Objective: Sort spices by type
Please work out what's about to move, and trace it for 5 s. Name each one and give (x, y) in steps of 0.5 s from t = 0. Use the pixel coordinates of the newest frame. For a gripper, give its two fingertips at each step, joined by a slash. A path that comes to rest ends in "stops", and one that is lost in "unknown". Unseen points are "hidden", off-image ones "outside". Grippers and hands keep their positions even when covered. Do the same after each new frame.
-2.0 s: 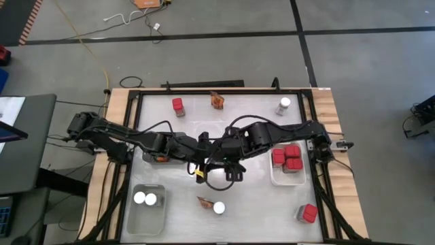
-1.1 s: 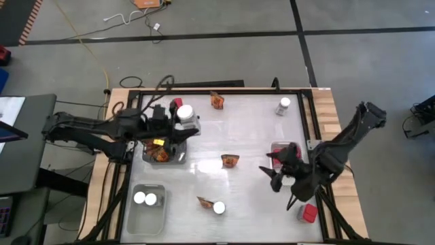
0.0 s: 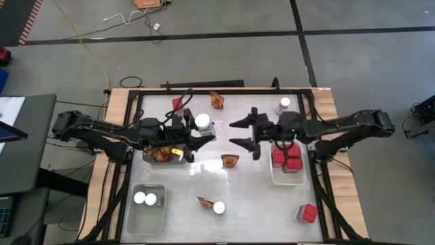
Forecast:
white-capped spice jar: (205, 127) (206, 127) (206, 130) (207, 133) (208, 134) (212, 135) (213, 135) (213, 138) stops
robot's left gripper: (214, 124)/(215, 135) (214, 124)/(215, 134) (214, 129)/(215, 139) (215, 132)/(216, 143) (216, 132)/(216, 145) (215, 133)/(217, 145) (204, 118)/(207, 131) (212, 121)/(215, 134) (217, 126)/(218, 141) (217, 134)/(218, 147) (219, 139)/(220, 149)
robot's right gripper: (229, 139)/(230, 124) (213, 141)/(213, 126) (208, 144)/(207, 131) (208, 145)/(208, 135) (209, 145)/(209, 135) (216, 146)/(216, 136) (217, 149)/(217, 139) stops

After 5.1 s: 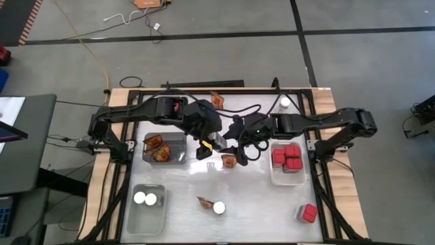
white-capped spice jar: (215, 139) (213, 138) (184, 137) hidden hidden hidden hidden (141, 212) stops
robot's left gripper: (219, 139)/(220, 148) (217, 137)/(218, 146) (189, 134)/(191, 143) (162, 178)/(163, 190) (145, 214)/(146, 225) (140, 216)/(140, 226) (143, 210)/(142, 220) (143, 210)/(143, 221) (143, 210)/(142, 221) (139, 211)/(139, 222) (138, 210)/(139, 223)
robot's right gripper: (219, 151)/(219, 139) (220, 150)/(220, 137) (226, 153)/(227, 140) (225, 155)/(228, 144) (225, 168)/(227, 156) (225, 172)/(226, 160) stops

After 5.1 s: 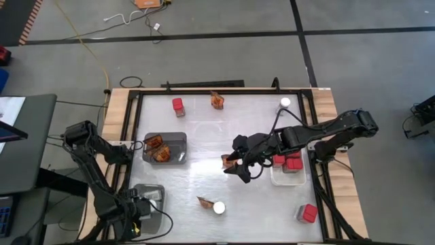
robot's left gripper: (137, 210)/(138, 223) (135, 210)/(136, 223) (133, 210)/(134, 225) (135, 210)/(138, 225) (135, 210)/(139, 224) (132, 209)/(136, 222) (129, 212)/(131, 222) (128, 213)/(132, 222) (132, 211)/(137, 220) (134, 209)/(142, 219) (136, 209)/(145, 219)

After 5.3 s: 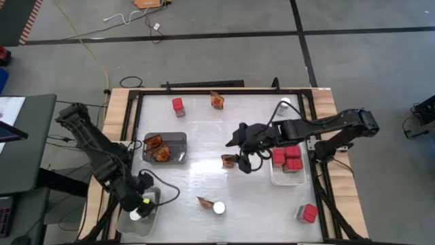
robot's left gripper: (140, 205)/(149, 214) (165, 181)/(169, 195) (157, 176)/(154, 190) (155, 174)/(153, 187) (156, 180)/(157, 192) (156, 182)/(158, 196) (143, 185)/(148, 199) (136, 190)/(139, 205) (137, 195)/(135, 210) (138, 195)/(137, 210) (139, 196)/(139, 207)
robot's right gripper: (225, 160)/(226, 146) (217, 161)/(218, 147) (191, 164)/(194, 150) (222, 161)/(229, 148) (240, 165)/(247, 151) (254, 156)/(262, 145) (257, 154)/(263, 143) (253, 152)/(260, 140) (249, 151)/(256, 139) stops

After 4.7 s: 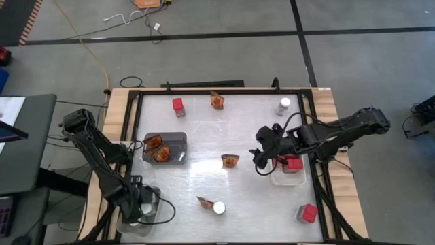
robot's left gripper: (139, 195)/(137, 209) (140, 196)/(139, 206) (139, 198)/(139, 203) (140, 200)/(140, 200) (140, 201)/(141, 202) (141, 198)/(143, 205) (141, 198)/(144, 207) (144, 196)/(147, 206) (146, 196)/(148, 202) (151, 195)/(151, 196) (152, 196)/(153, 200)

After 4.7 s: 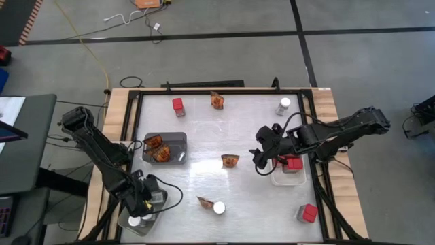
white-capped spice jar: (137, 220) (137, 220) (137, 220) (137, 221) (138, 224) (142, 220) (146, 215) (150, 210) stops
white-capped spice jar: (152, 198) (152, 199) (152, 199) (152, 200) (154, 203) (156, 198) (158, 192) (160, 185) stops
white-capped spice jar: (149, 214) (149, 215) (148, 216) (148, 218) (150, 221) (153, 217) (157, 210) (160, 204) stops
gray plastic bin: (143, 211) (143, 211) (143, 211) (143, 211) (145, 214) (148, 210) (151, 205) (154, 199) stops
robot's left gripper: (151, 196)/(152, 197) (152, 196)/(154, 202) (156, 196)/(157, 206) (157, 195)/(158, 208) (157, 194)/(159, 208) (152, 186)/(158, 197) (152, 184)/(161, 192) (157, 182)/(167, 189) (155, 180)/(161, 189) (144, 183)/(143, 196) (139, 189)/(136, 202)
robot's right gripper: (249, 151)/(256, 140) (249, 151)/(256, 140) (250, 151)/(257, 139) (250, 151)/(257, 139) (249, 151)/(256, 139) (249, 151)/(256, 139) (249, 151)/(256, 139) (249, 152)/(256, 140) (240, 150)/(247, 139) (207, 165)/(210, 150) (181, 177)/(184, 162)

